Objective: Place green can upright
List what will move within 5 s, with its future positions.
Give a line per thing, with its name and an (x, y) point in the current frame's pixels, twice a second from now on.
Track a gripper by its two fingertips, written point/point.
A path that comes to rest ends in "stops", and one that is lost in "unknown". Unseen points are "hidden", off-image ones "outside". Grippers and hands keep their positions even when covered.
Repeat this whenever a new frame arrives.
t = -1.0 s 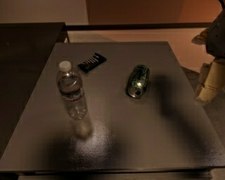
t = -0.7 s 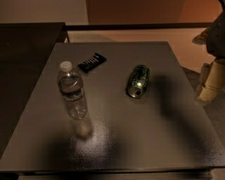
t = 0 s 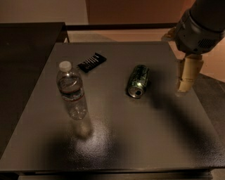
green can: (139, 81) (139, 81) (139, 81) (139, 81) (139, 81) (139, 81) (139, 81) (138, 78) (137, 74) (135, 64) (132, 62)
robot gripper: (162, 39)/(180, 95) (138, 42)/(168, 90) (120, 48)/(161, 87) (115, 56)/(162, 85) (115, 64)/(167, 84) (116, 74)/(165, 87) (121, 84)/(157, 92) (122, 81)/(151, 89) (123, 77)/(146, 85) (120, 61)/(139, 76) (119, 54)/(131, 72)

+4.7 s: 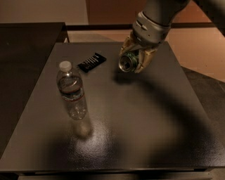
green can: (134, 62) (132, 62) (130, 63) (130, 64) (131, 64) (132, 65) (132, 65) (132, 67) (132, 69) (131, 70) (130, 70)
robot gripper: (120, 56)/(136, 72) (119, 52)/(128, 71) (119, 53)/(124, 69) (121, 54)/(123, 66) (125, 52)/(125, 64) (128, 52)/(127, 64) (129, 53)/(128, 66) (130, 55)/(128, 69) (130, 57)/(128, 71) (129, 59)/(128, 72) (128, 59)/(126, 72)

